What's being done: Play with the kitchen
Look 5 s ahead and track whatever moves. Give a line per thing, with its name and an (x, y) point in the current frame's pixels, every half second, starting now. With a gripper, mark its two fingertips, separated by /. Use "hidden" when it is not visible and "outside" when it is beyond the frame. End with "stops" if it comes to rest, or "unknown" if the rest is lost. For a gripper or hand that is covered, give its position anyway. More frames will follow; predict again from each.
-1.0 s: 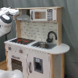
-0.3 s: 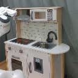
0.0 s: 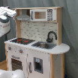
gripper: (9, 7)/(15, 9) (9, 6)/(15, 9) (10, 6)/(15, 10) (10, 7)/(16, 11) (11, 7)/(17, 12) (12, 8)/(17, 13) (13, 8)/(17, 14) (14, 9)/(18, 15) (15, 9)/(19, 16) (18, 9)/(21, 15) (21, 11)/(21, 12)

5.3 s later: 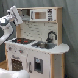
white toy microwave door: (43, 15) (43, 15) (43, 15) (43, 15) (43, 15) (43, 16) (43, 16) (43, 16) (44, 16) (44, 16) (44, 16)
gripper: (23, 12)/(23, 12) (25, 13)/(25, 13) (28, 15)/(28, 15) (34, 16)/(34, 16) (35, 16)/(35, 16) (34, 16)/(34, 16) (36, 17)/(36, 17) (37, 18)/(37, 18) (37, 19)/(37, 19) (38, 20)/(38, 20) (38, 20)/(38, 20)

